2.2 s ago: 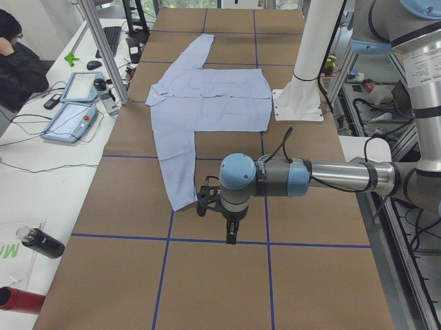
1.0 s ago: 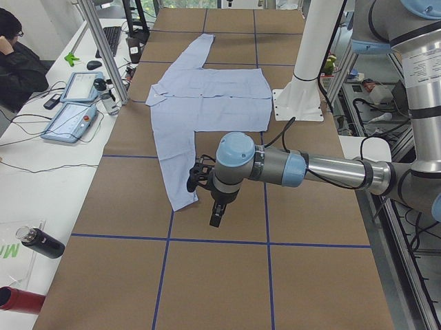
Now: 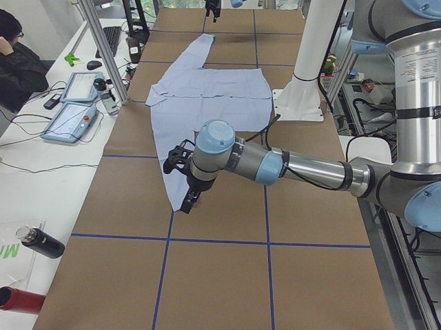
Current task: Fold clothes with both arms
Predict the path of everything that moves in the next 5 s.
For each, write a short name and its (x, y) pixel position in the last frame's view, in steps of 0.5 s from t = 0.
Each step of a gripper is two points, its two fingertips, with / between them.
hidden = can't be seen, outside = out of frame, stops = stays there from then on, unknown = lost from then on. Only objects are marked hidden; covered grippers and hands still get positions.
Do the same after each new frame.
robot's right gripper: (214, 22)/(207, 16) (217, 27)/(209, 22) (215, 33)/(207, 27) (212, 36)/(205, 31) (213, 37)/(206, 32) (215, 37)/(208, 33) (213, 37)/(209, 34) (211, 36)/(211, 36) (206, 34)/(206, 34) (193, 34)/(193, 34) (184, 51)/(184, 51)

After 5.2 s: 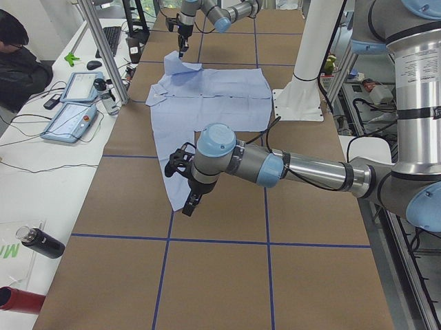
robot's right gripper: (180, 59)/(180, 58) (181, 78)/(181, 78) (178, 96)/(177, 91) (177, 102)/(176, 91) (176, 99)/(177, 92) (179, 103)/(183, 97) (183, 107)/(186, 101) (182, 107)/(184, 103) (181, 108)/(181, 106) (186, 117)/(188, 111) (185, 114)/(187, 105)

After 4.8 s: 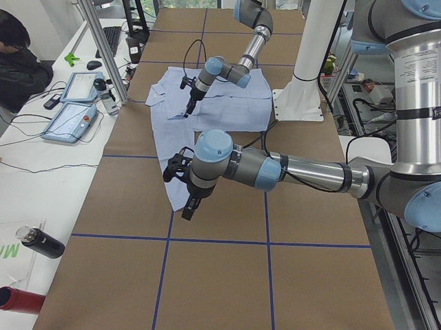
robot's left gripper: (188, 216)/(200, 194) (181, 210)/(192, 188) (172, 207)/(184, 186) (170, 204)/(180, 184) (176, 203)/(182, 183) (182, 204)/(186, 185) (184, 206)/(188, 188) (186, 206)/(189, 188) (188, 203)/(191, 188) (191, 197)/(191, 194) (193, 183)/(193, 182)
robot's right gripper: (186, 117)/(188, 109) (187, 102)/(189, 92) (194, 72)/(194, 63) (203, 39)/(200, 31) (209, 15)/(205, 9) (215, 9)/(210, 3) stops

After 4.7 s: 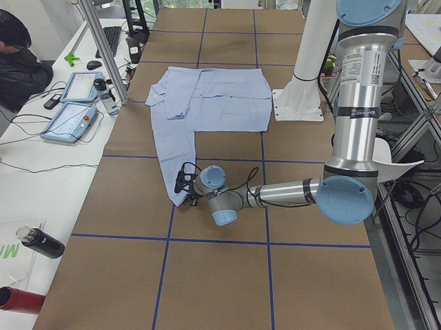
light blue long-sleeved shirt: (202, 115) (203, 112) (204, 108) (206, 103) (208, 98) stops
robot's left gripper: (191, 194)/(192, 193) (191, 174)/(191, 174) (178, 132)/(178, 131) (180, 88)/(180, 87) (180, 62)/(180, 61) (181, 55)/(181, 55) (190, 63)/(189, 60) (197, 62)/(194, 48) (201, 68)/(199, 55) (203, 70)/(205, 57) (203, 73)/(208, 59)
robot's right gripper: (215, 9)/(210, 3) (215, 9)/(210, 3) (216, 9)/(210, 3) (216, 9)/(211, 3) (216, 9)/(211, 3) (216, 9)/(211, 3) (216, 9)/(211, 3) (216, 9)/(211, 4) (212, 11)/(209, 6) (199, 32)/(198, 27) (186, 59)/(187, 54)

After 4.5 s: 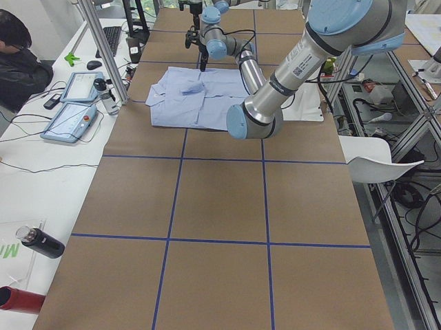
robot's left gripper: (203, 70)/(205, 57) (203, 72)/(208, 59) (204, 71)/(209, 57) (204, 70)/(209, 56) (204, 70)/(209, 56) (204, 71)/(209, 57) (204, 73)/(209, 59) (204, 74)/(208, 60) (204, 78)/(209, 64) (209, 90)/(213, 76) (219, 103)/(223, 89)
robot's right gripper: (199, 33)/(197, 29) (186, 60)/(186, 55) (185, 78)/(186, 73) (188, 84)/(189, 80) (189, 84)/(189, 82) (186, 80)/(186, 80) (184, 76)/(184, 76) (186, 74)/(186, 74) (187, 74)/(188, 72) (199, 65)/(201, 60) (225, 60)/(227, 55)

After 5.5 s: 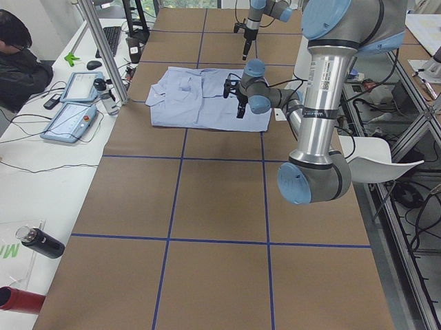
robot's left gripper: (237, 116)/(239, 101) (252, 125)/(252, 110) (256, 130)/(257, 117) (260, 130)/(261, 120) (260, 130)/(261, 121) (260, 131)/(261, 122) (261, 131)/(261, 123) (262, 131)/(262, 124) (263, 131)/(263, 126) stops
robot's right gripper: (243, 59)/(245, 54) (248, 62)/(250, 57) (249, 62)/(251, 56) stops

